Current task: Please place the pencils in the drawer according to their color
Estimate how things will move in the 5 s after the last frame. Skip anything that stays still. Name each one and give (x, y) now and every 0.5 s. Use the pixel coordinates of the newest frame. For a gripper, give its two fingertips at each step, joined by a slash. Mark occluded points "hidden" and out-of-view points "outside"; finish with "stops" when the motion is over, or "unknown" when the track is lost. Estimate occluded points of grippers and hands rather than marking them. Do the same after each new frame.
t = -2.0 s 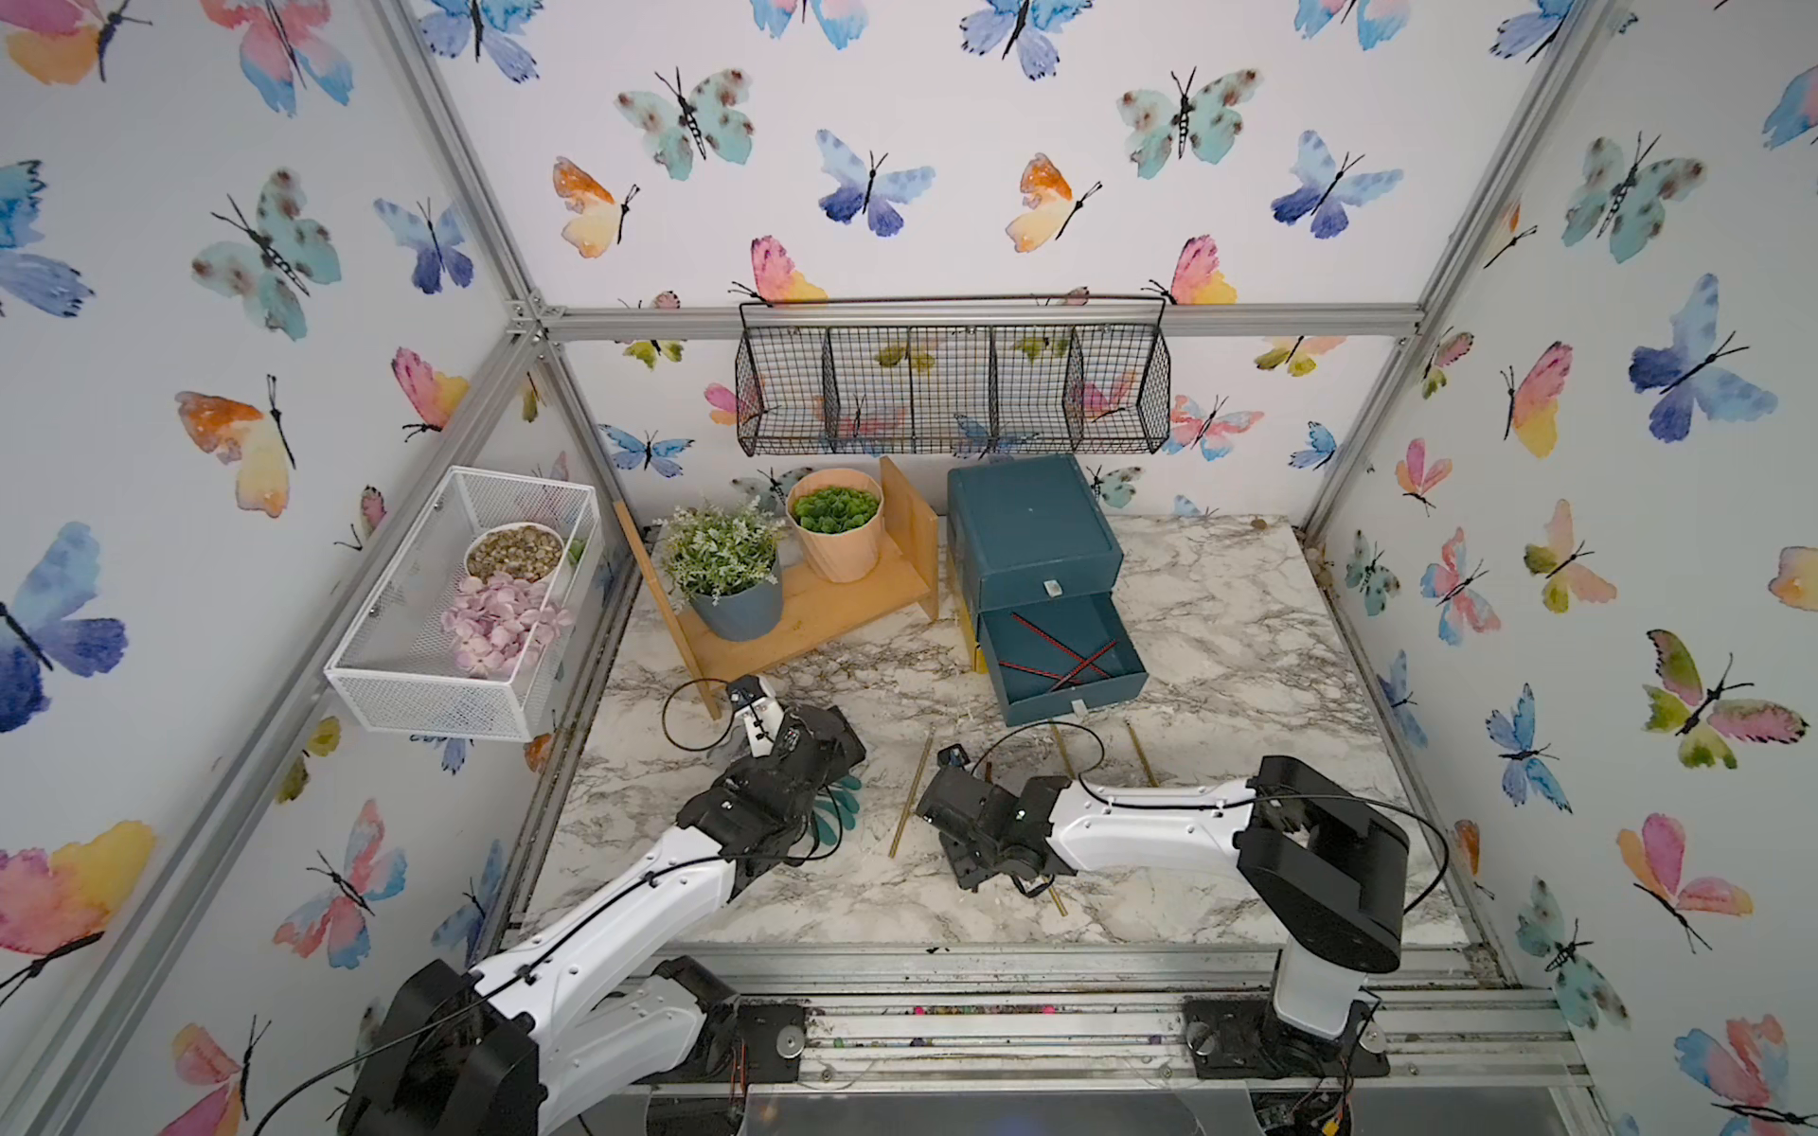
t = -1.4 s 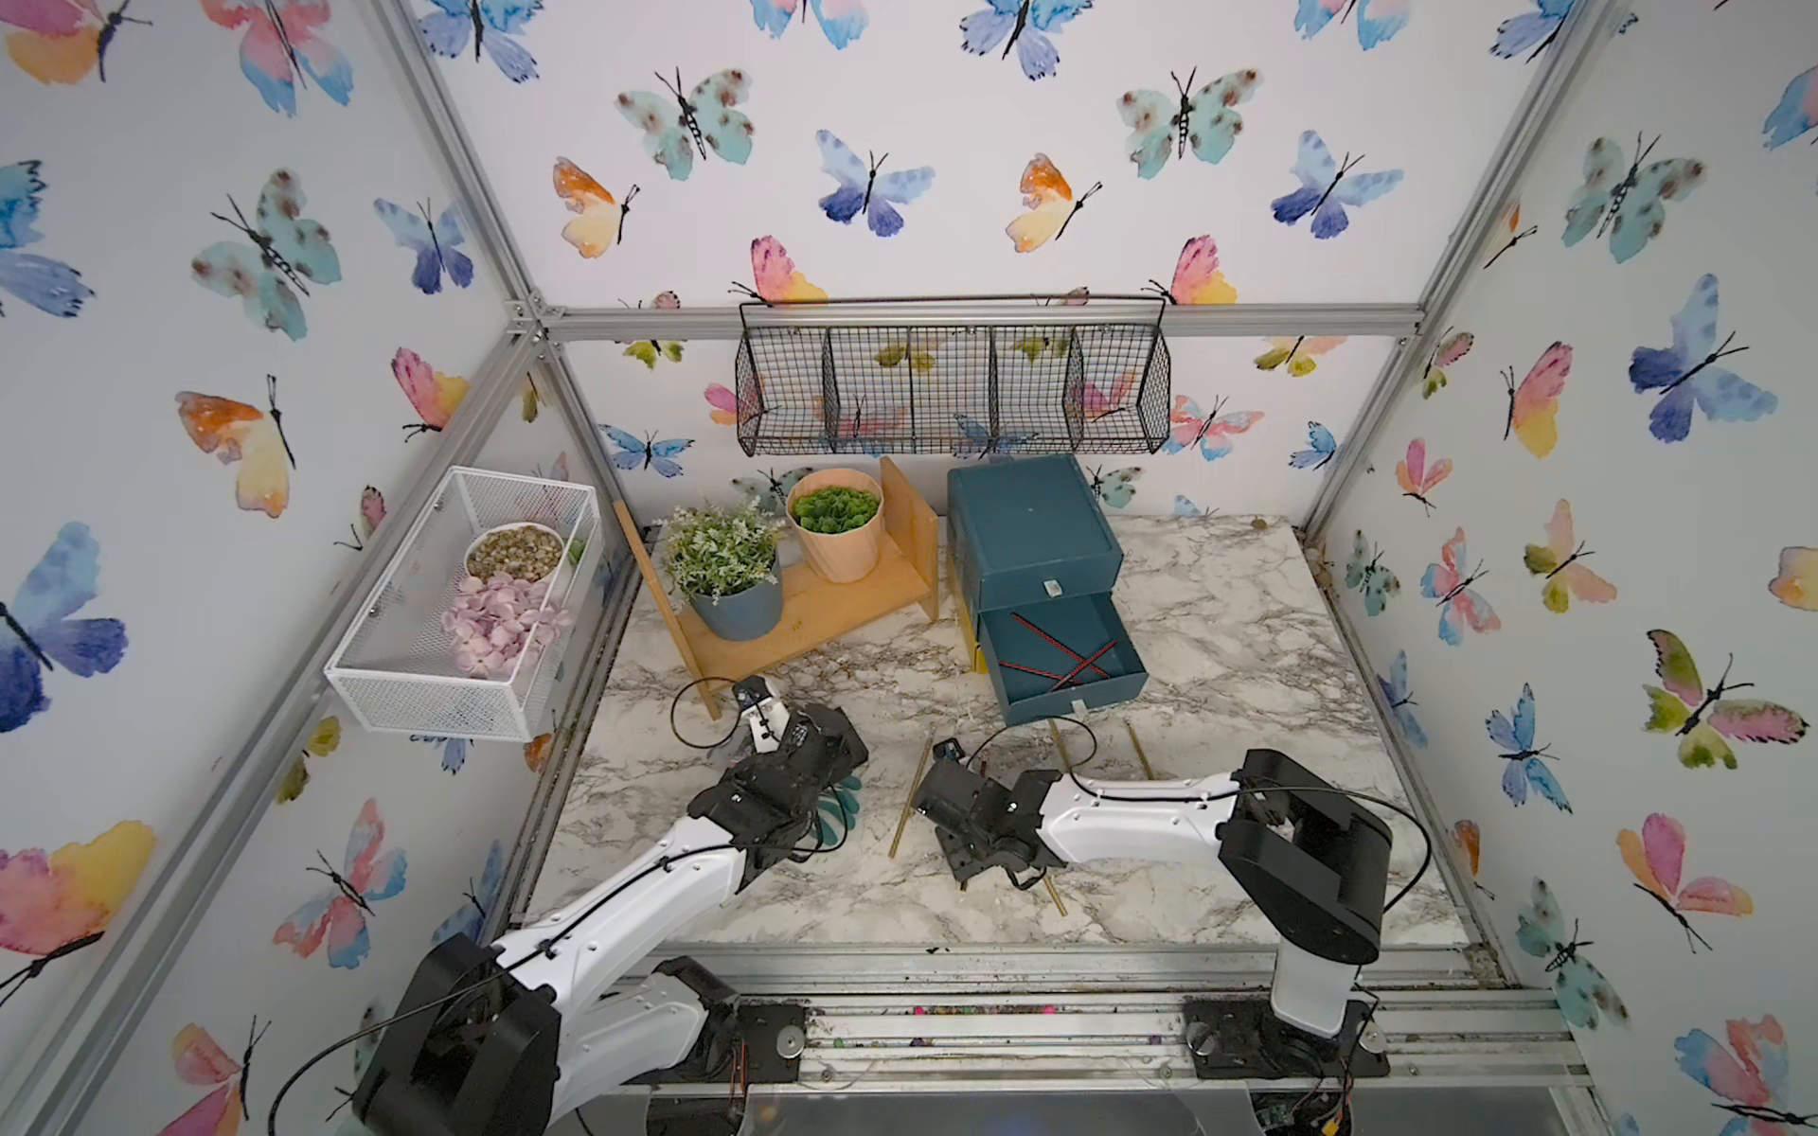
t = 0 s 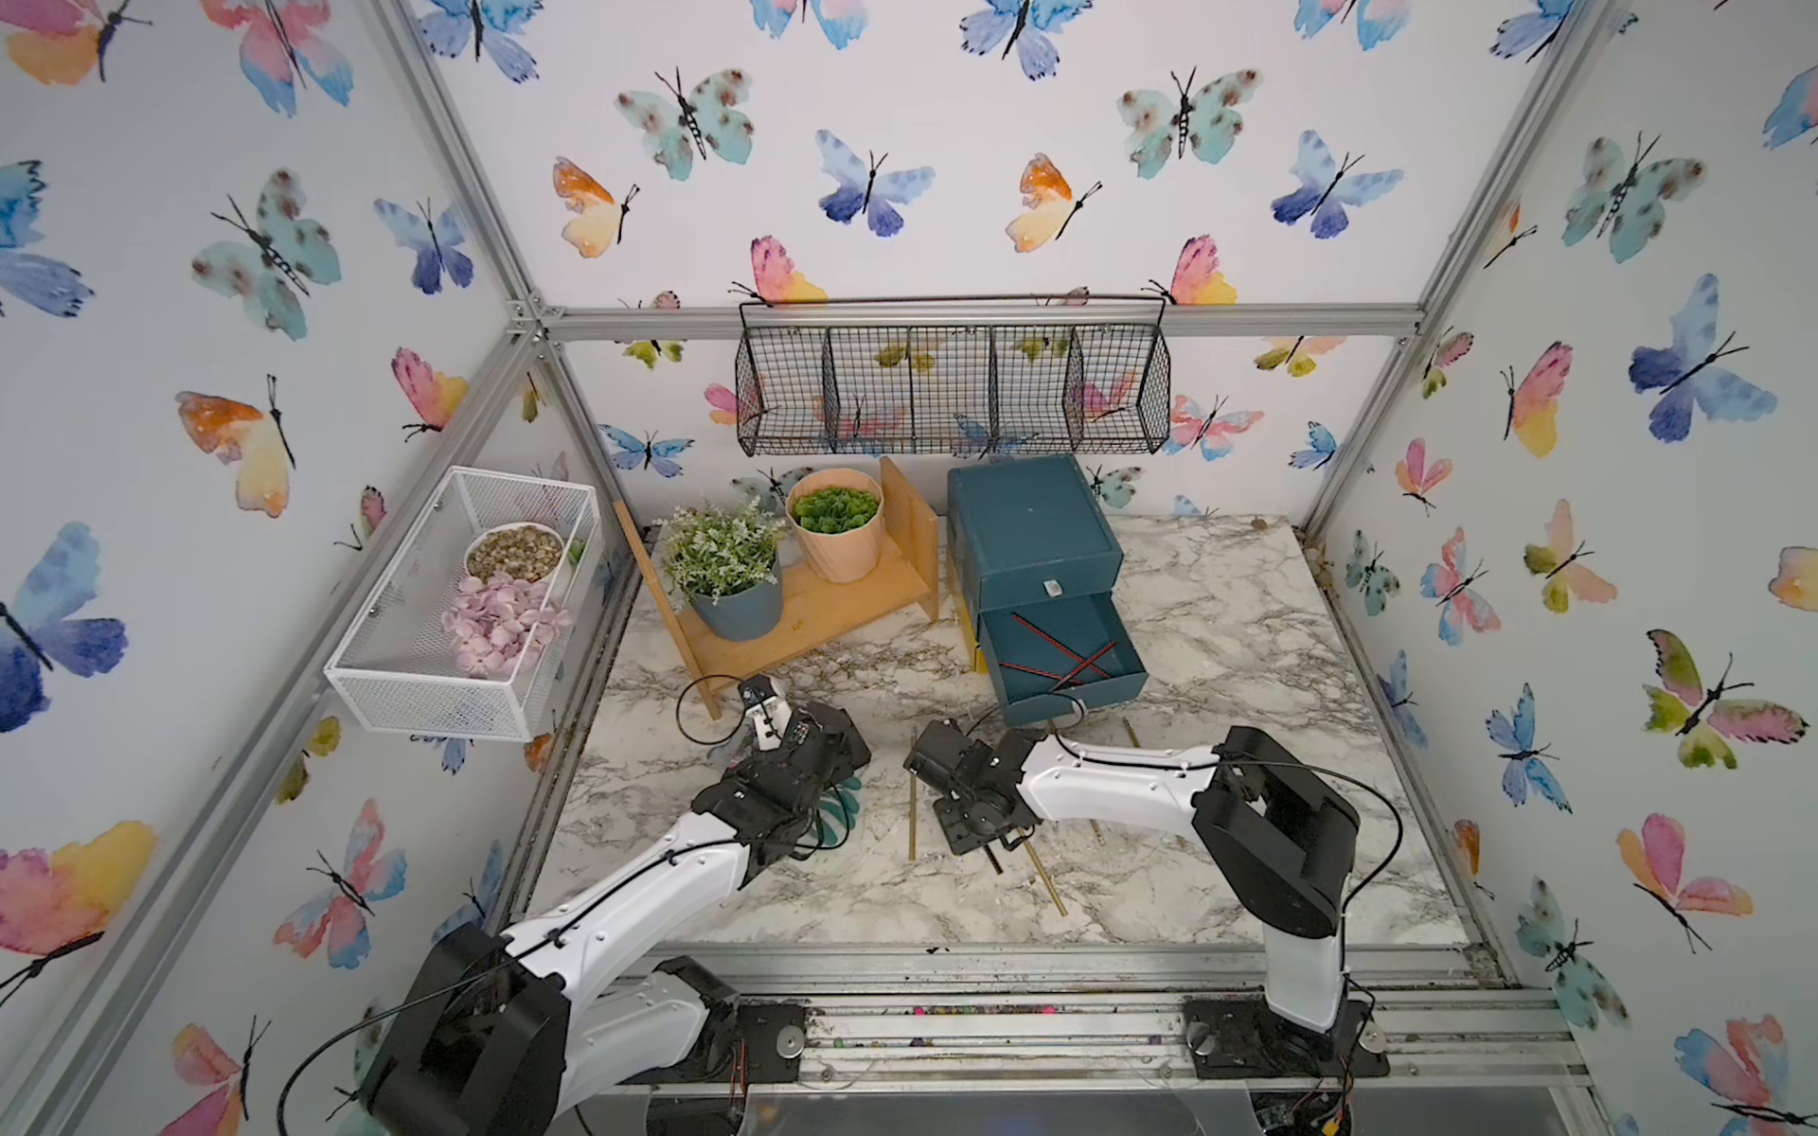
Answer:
right gripper: (963, 843)/(983, 826) (967, 845)/(987, 830) (972, 846)/(991, 832) (961, 825)/(983, 812) (951, 804)/(975, 792) (942, 784)/(968, 773) (937, 770)/(962, 760) (935, 764)/(958, 755) (940, 766)/(957, 757) (943, 763)/(955, 756) (939, 750)/(950, 744)

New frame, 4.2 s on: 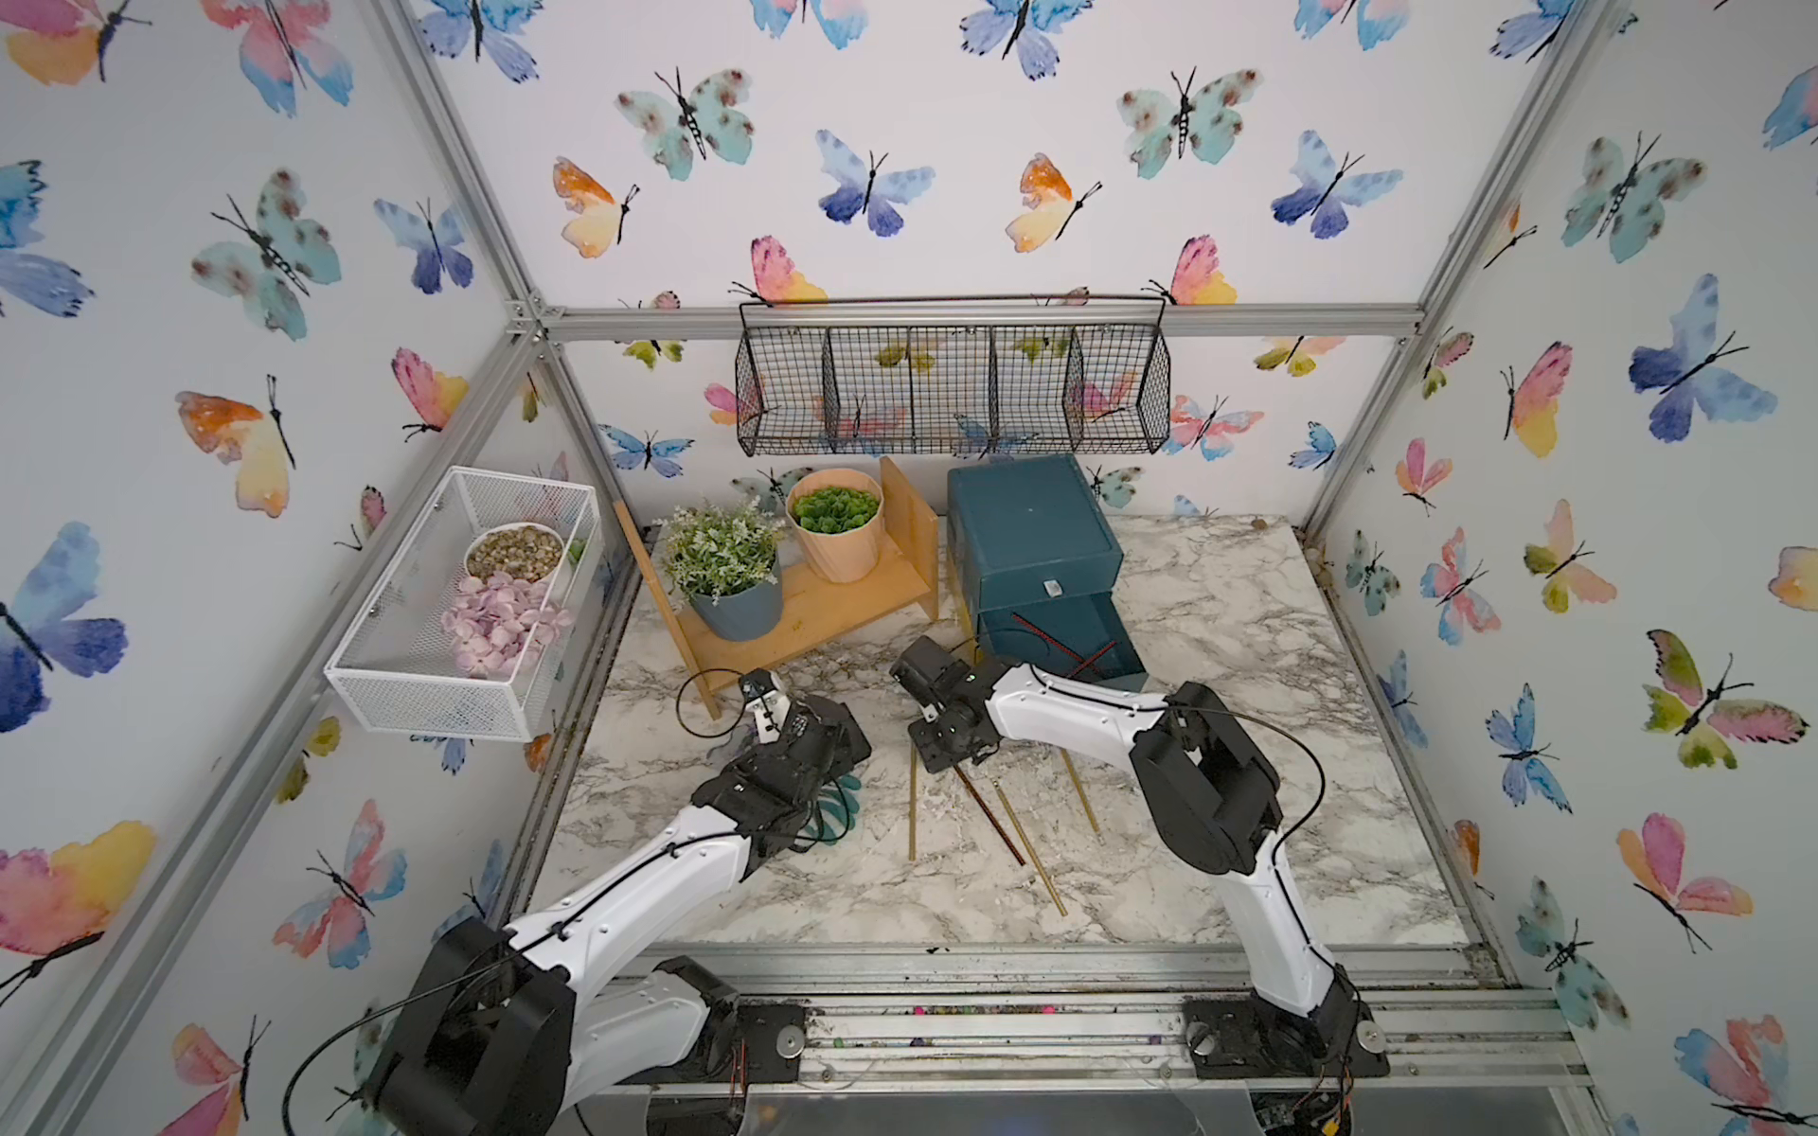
dark red pencil: (983, 807) (985, 801) (983, 774) (991, 708) (1020, 698) (1048, 688) (1065, 683) stops
right gripper: (943, 767)/(957, 758) (942, 758)/(953, 753) (940, 734)/(951, 728) (958, 684)/(969, 676) (1006, 683)/(1014, 675) (1054, 682)/(1058, 674) (1081, 683)/(1084, 672) (1072, 672)/(1070, 655) (1065, 657)/(1056, 633) (1101, 701)/(1103, 673) (1113, 733)/(1121, 708)

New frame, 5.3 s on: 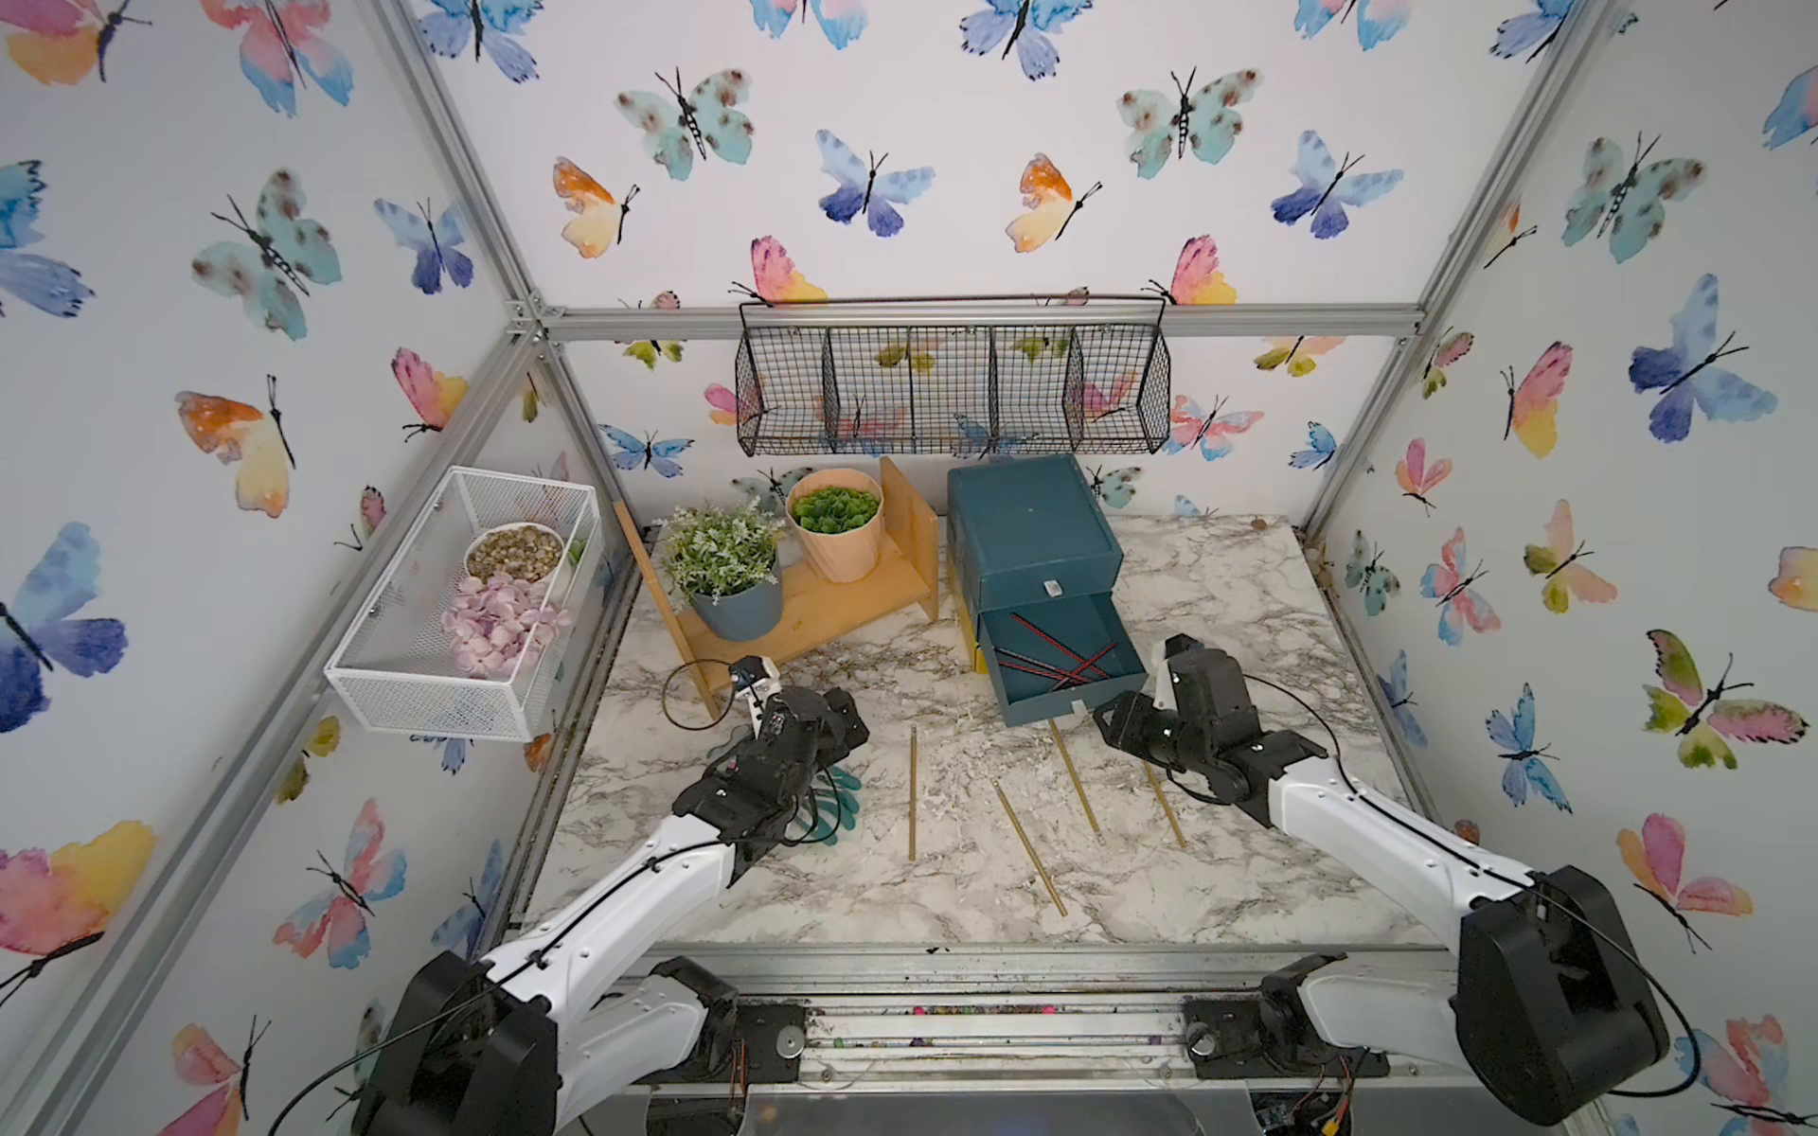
dark red pencil: (1065, 684) (1059, 663) (1051, 642) hidden hidden hidden hidden hidden hidden hidden hidden
teal drawer: (1060, 653) (1053, 637) (1045, 619) (1042, 607) (1039, 597) stops
right gripper: (1096, 727)/(1102, 710) (1070, 694)/(1076, 681) (1048, 665)/(1054, 656) (1043, 650)/(1050, 640) (1039, 638)/(1047, 628) (1037, 632)/(1045, 624) (1035, 629)/(1043, 621) (1032, 633)/(1042, 625) (1034, 645)/(1045, 637) stops

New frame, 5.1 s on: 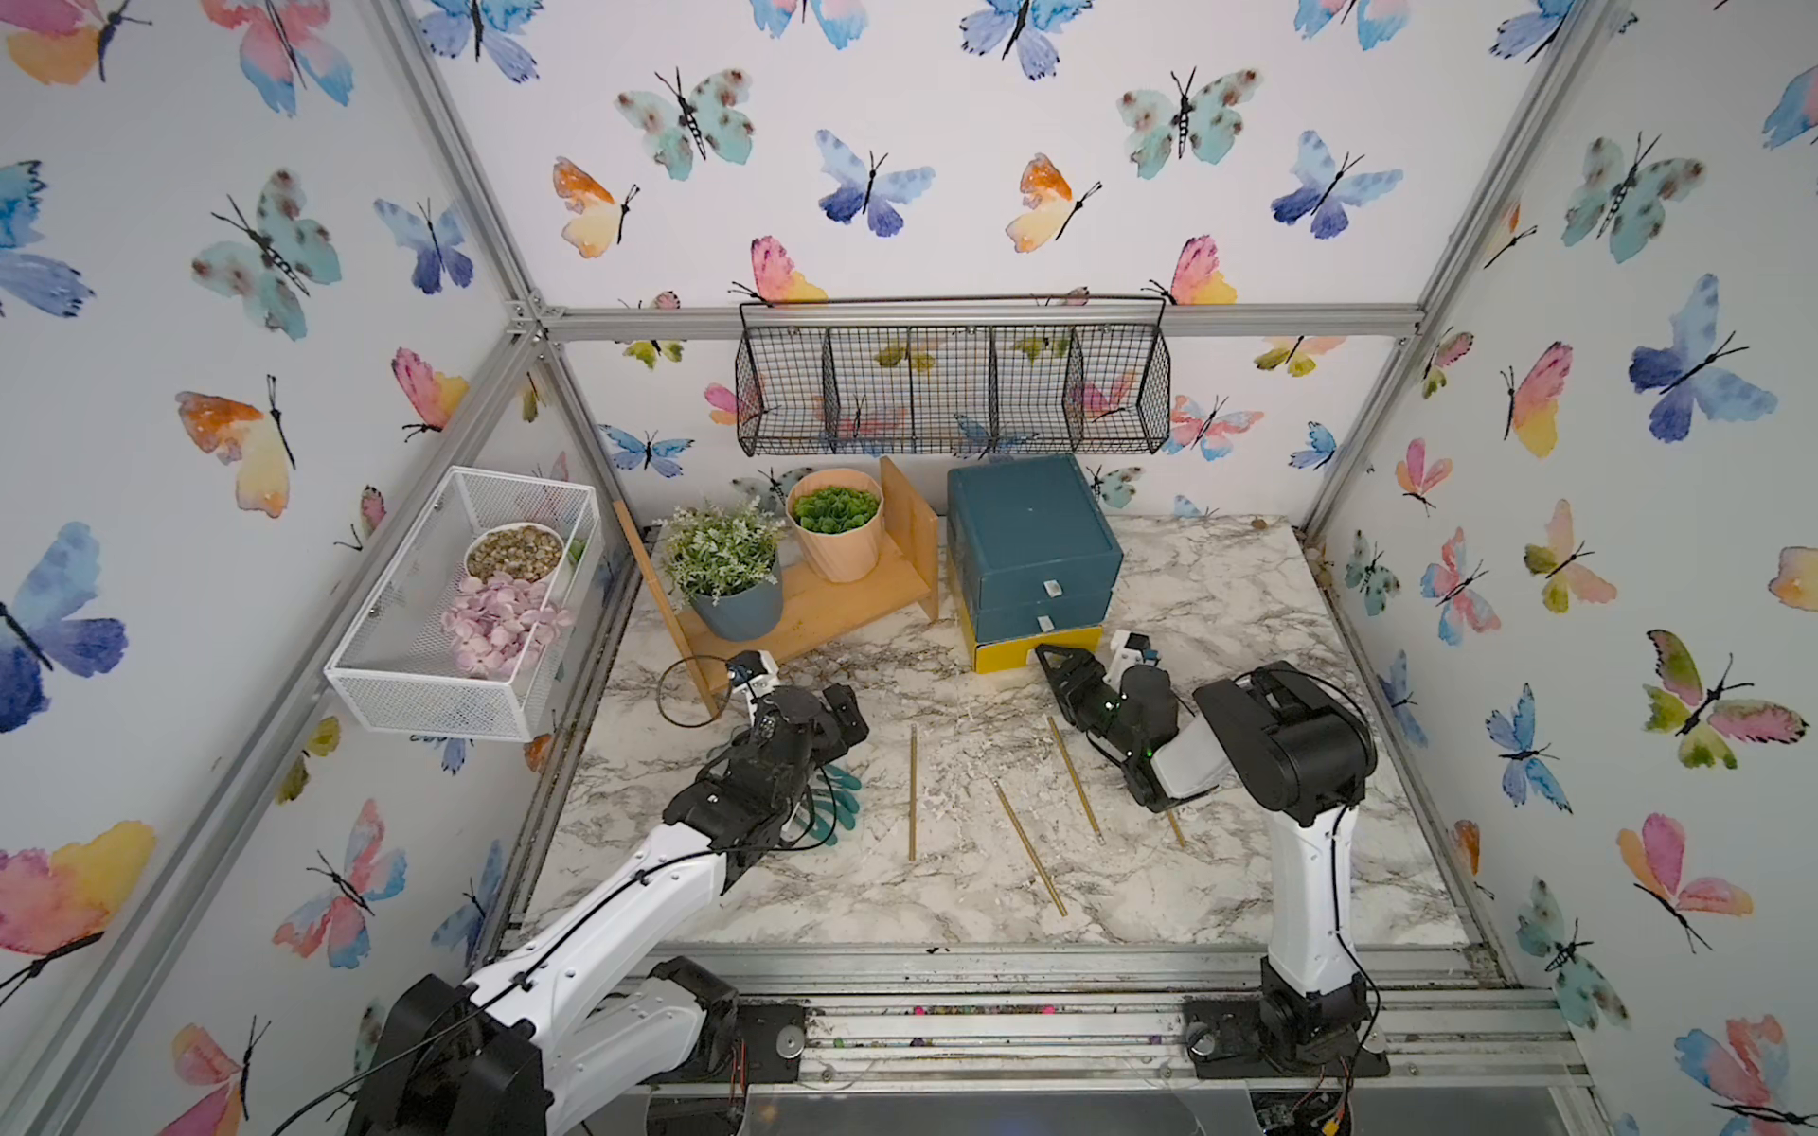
right gripper: (1034, 653)/(1045, 645) (1032, 651)/(1044, 645) (1031, 649)/(1042, 643) (1031, 645)/(1040, 640) (1033, 645)/(1040, 639) (1034, 645)/(1040, 639) (1036, 648)/(1041, 642) (1045, 664)/(1050, 658) (1053, 684)/(1061, 678) (1060, 700)/(1069, 692) (1075, 668)/(1087, 655)

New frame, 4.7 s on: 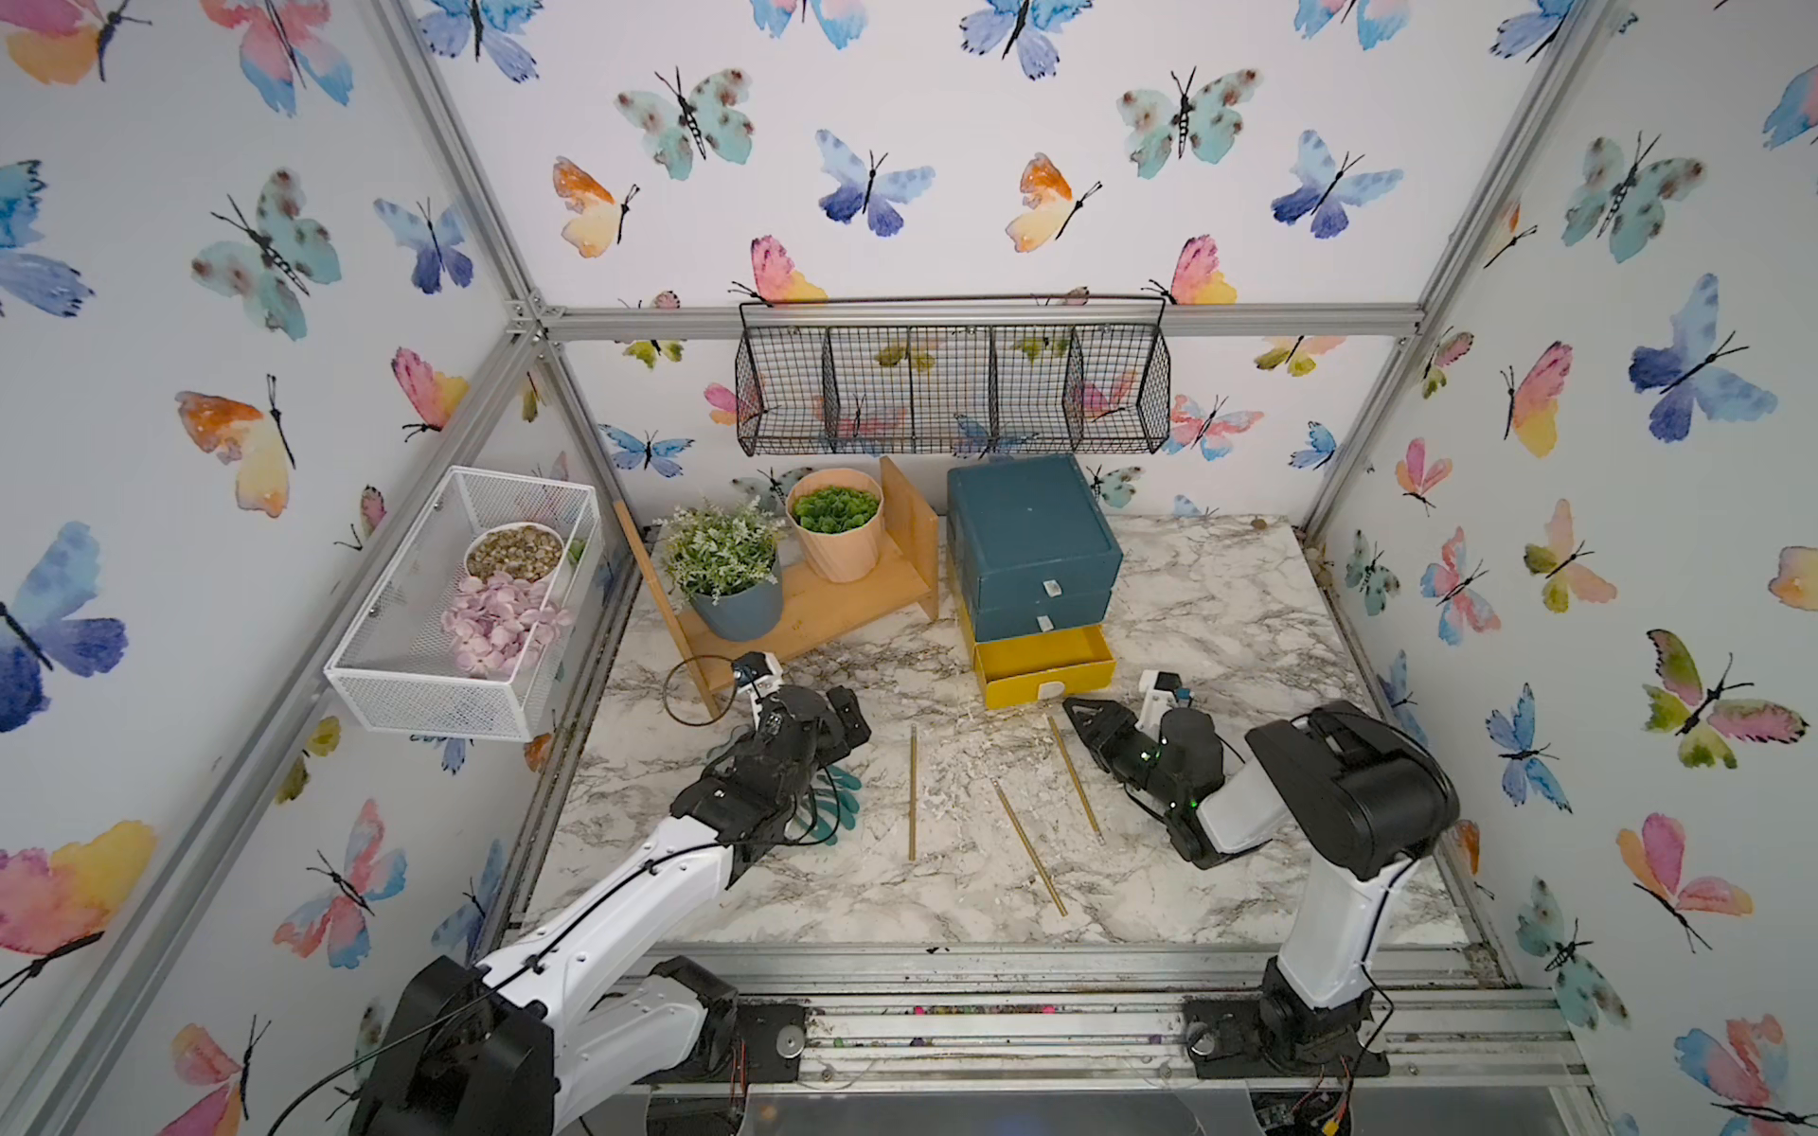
yellow drawer: (1037, 648) (1037, 648) (1037, 648) (1037, 648) (1037, 648) (1037, 650) (1039, 656) (1043, 667) (1049, 682) stops
yellow pencil: (1074, 775) (1074, 775) (1074, 775) (1074, 775) (1074, 775) (1074, 775) (1074, 775) (1078, 786) (1085, 804) (1091, 818) (1091, 818)
right gripper: (1062, 704)/(1071, 696) (1090, 652)/(1102, 636) (1104, 638)/(1115, 620) (1102, 642)/(1113, 625) (1097, 639)/(1109, 625) (1094, 656)/(1105, 647) (1098, 667)/(1109, 658) (1111, 679)/(1122, 667) (1131, 693)/(1141, 677) (1149, 715)/(1157, 694) (1155, 770)/(1163, 743)

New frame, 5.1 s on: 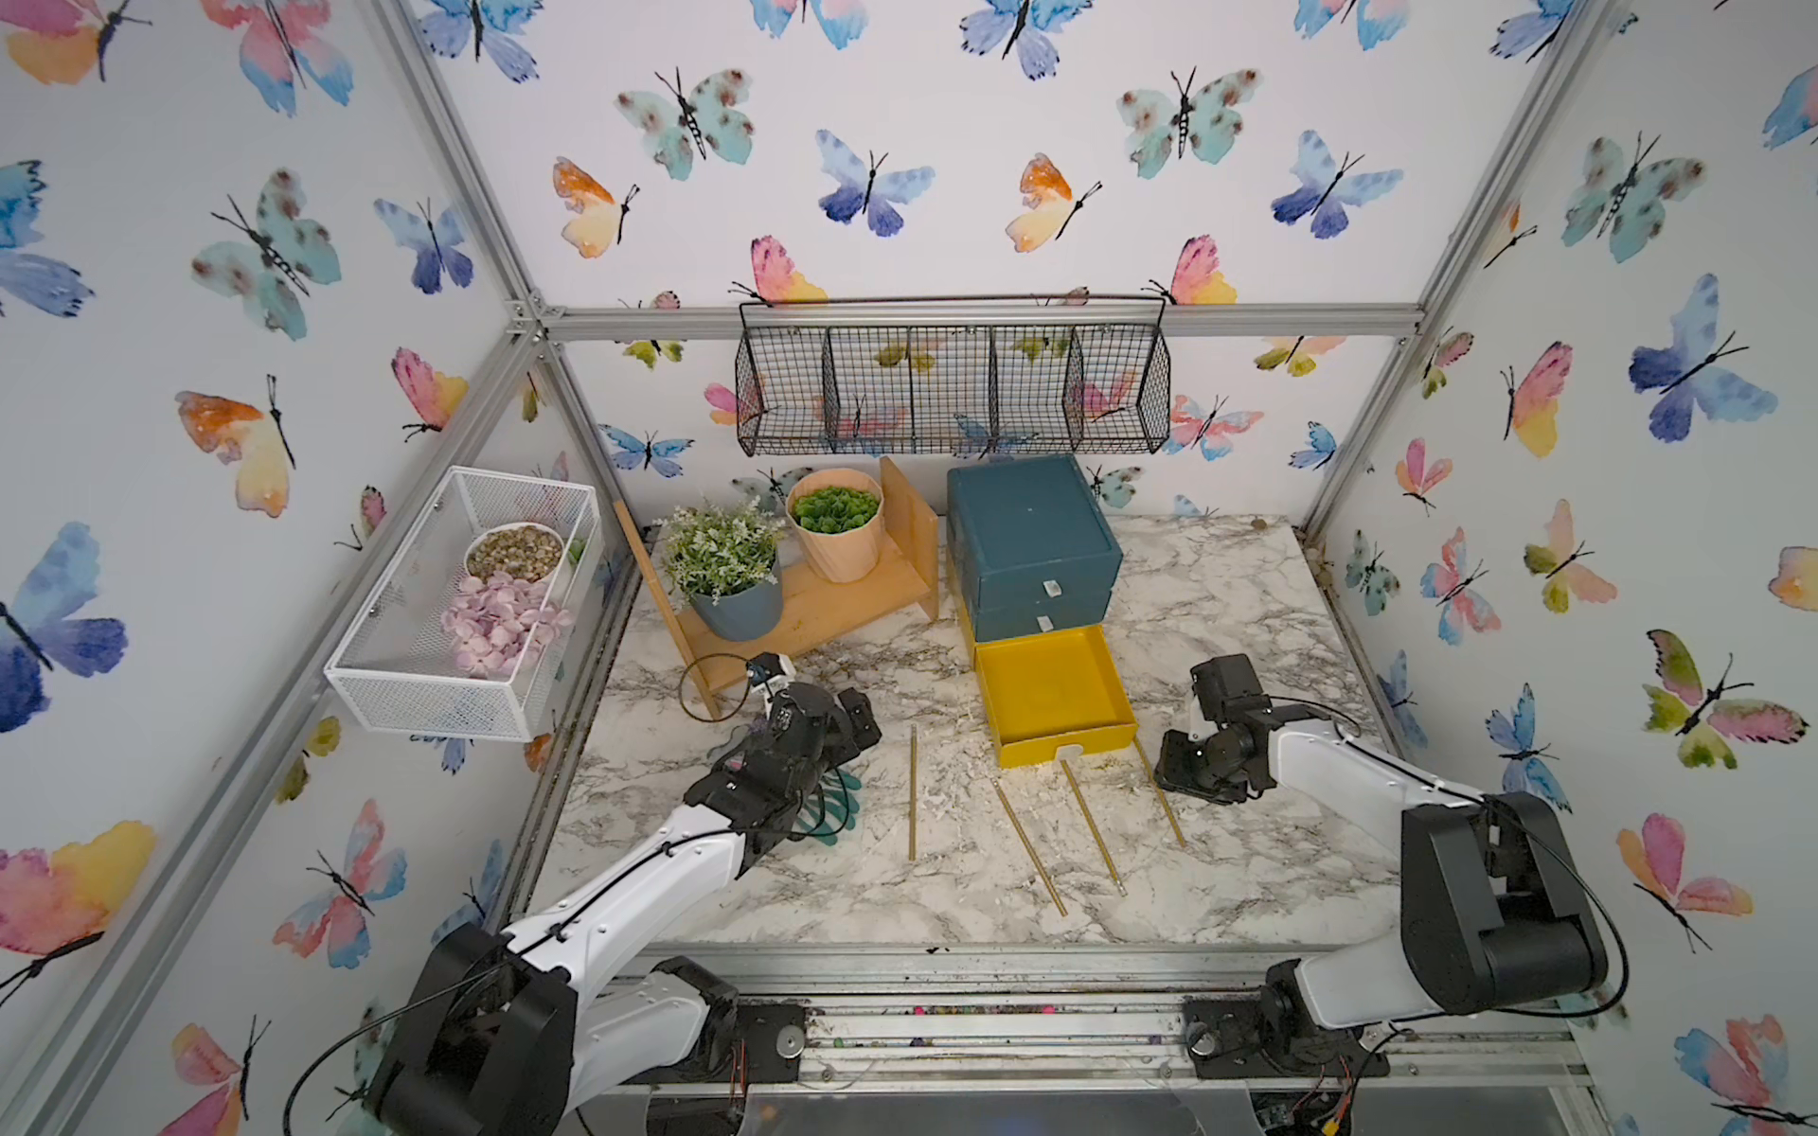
right gripper: (1156, 781)/(1165, 753) (1144, 778)/(1156, 757) (1146, 766)/(1164, 757) (1155, 761)/(1172, 756) (1159, 761)/(1176, 758) (1162, 761)/(1179, 758) (1161, 746)/(1178, 744) (1156, 729)/(1176, 728) (1157, 723)/(1175, 721) stops

